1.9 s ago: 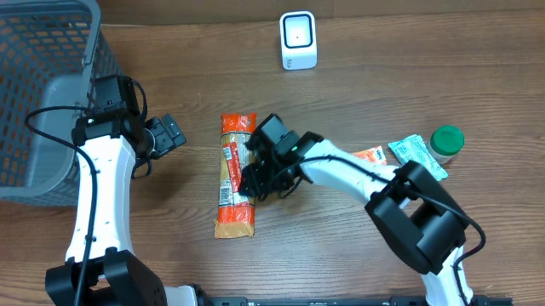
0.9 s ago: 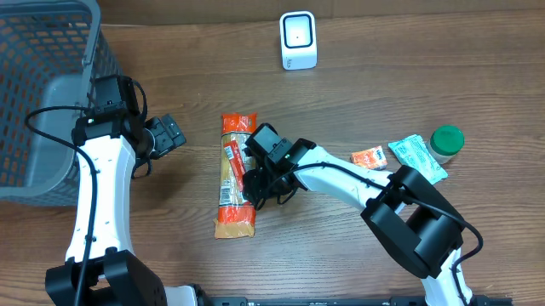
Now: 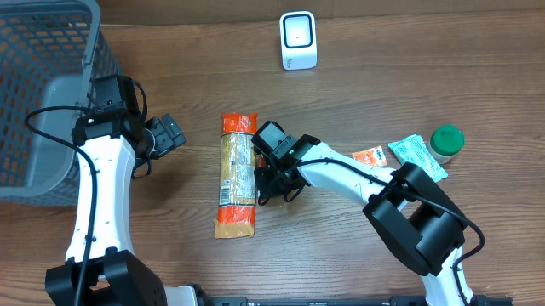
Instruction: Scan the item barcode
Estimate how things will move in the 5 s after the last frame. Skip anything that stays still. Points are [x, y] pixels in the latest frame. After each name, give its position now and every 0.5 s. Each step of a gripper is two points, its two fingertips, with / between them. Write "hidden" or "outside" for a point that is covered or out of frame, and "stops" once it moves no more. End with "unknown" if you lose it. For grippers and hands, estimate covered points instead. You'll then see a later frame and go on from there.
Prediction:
thin red stick packet: [260, 173] [253, 174] [234, 195] [235, 194] [236, 193] [231, 187] [237, 179] [252, 168] [269, 157] [282, 150] [286, 152]
robot's right gripper: [265, 192]/[265, 192] [258, 193]/[258, 193] [252, 211]/[254, 207] [252, 215]/[260, 202] [255, 209]/[256, 206] [252, 206]/[252, 206] [257, 200]/[257, 200] [265, 189]/[265, 189] [289, 167]/[291, 165] [289, 166]/[307, 149] [303, 149]/[315, 141]

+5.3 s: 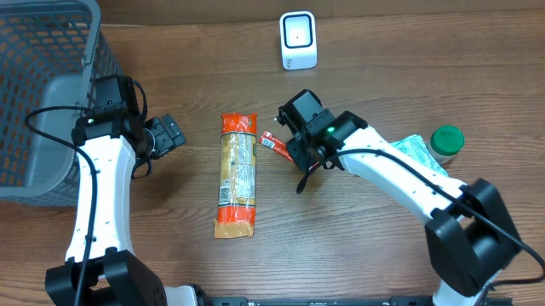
thin red stick packet: [288, 153] [285, 154] [278, 164] [263, 165] [256, 175] [248, 185] [249, 191] [265, 192] [273, 191] [285, 184] [297, 179]
robot's right gripper: [298, 152]/[308, 144] [304, 167]/[309, 162] [299, 183]/[299, 183] [279, 180]/[279, 180] [265, 181]/[265, 181] [257, 201]/[257, 201] [255, 204]/[262, 200] [272, 200]/[283, 191] [283, 199]/[293, 190] [296, 191]/[308, 183] [309, 189]/[321, 182]

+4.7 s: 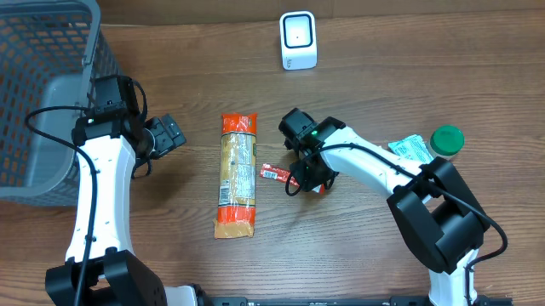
thin red stick packet: [292, 178] [301, 180] [303, 176] [303, 176] [303, 176] [302, 175] [302, 174] [303, 174] [304, 174] [310, 169] [317, 157]
robot's right gripper: [305, 185]/[318, 177] [313, 189]/[321, 185] [311, 187]/[318, 184] [309, 189]/[328, 181] [312, 195]/[328, 188] [314, 193]/[325, 187] [318, 189]/[327, 184] [316, 191]/[325, 187] [316, 191]/[326, 187] [327, 188]/[327, 188] [341, 174]/[341, 174]

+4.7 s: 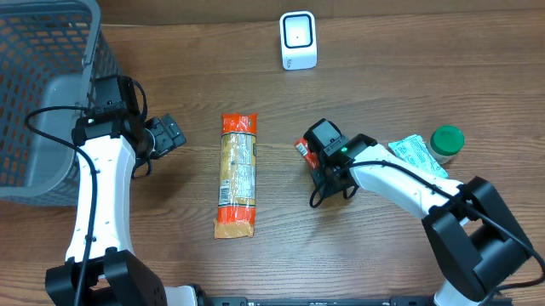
thin red stick packet: [315, 166] [318, 151] [321, 139] [320, 142] [319, 148] [315, 152] [308, 157] [302, 162] stops
robot's right gripper: [331, 182]/[331, 182] [341, 169]/[341, 169] [343, 154]/[343, 154] [342, 160]/[342, 160] [337, 165]/[337, 165] [326, 172]/[326, 172] [318, 179]/[322, 175] [304, 181]/[318, 172] [306, 192]/[318, 185] [305, 186]/[316, 178] [303, 184]/[314, 177]

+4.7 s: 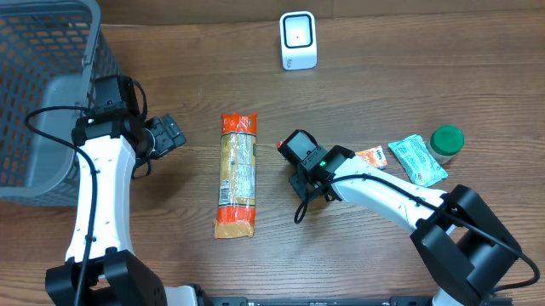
thin red stick packet: [301, 164] [299, 167] [298, 169] [269, 171] [259, 182] [259, 190] stops
robot's right gripper: [305, 185]/[315, 178] [305, 187]/[315, 179] [311, 183]/[311, 183] [279, 190]/[279, 190] [269, 202]/[269, 202] [272, 204]/[280, 201] [273, 203]/[283, 199] [273, 202]/[289, 192] [265, 207]/[279, 192] [268, 209]/[281, 195] [268, 210]/[277, 199]

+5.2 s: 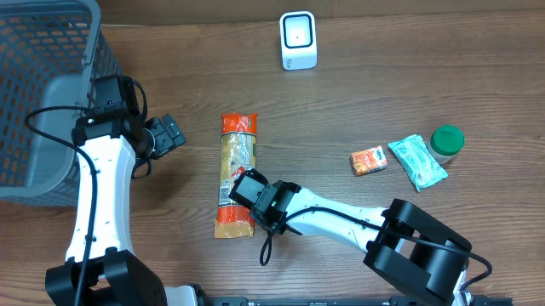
thin red stick packet: [260, 192] [244, 191] [252, 172] [250, 126] [251, 68] [276, 37] [300, 48] [297, 52] [297, 52] [297, 35] [320, 44]
robot's right gripper: [270, 207]/[274, 204] [253, 208]/[253, 208] [254, 189]/[254, 189] [259, 158]/[259, 158] [255, 77]/[255, 77] [281, 51]/[281, 51] [299, 65]/[299, 65] [297, 63]/[297, 63] [296, 67]/[296, 67] [295, 43]/[295, 43] [311, 54]/[311, 54]

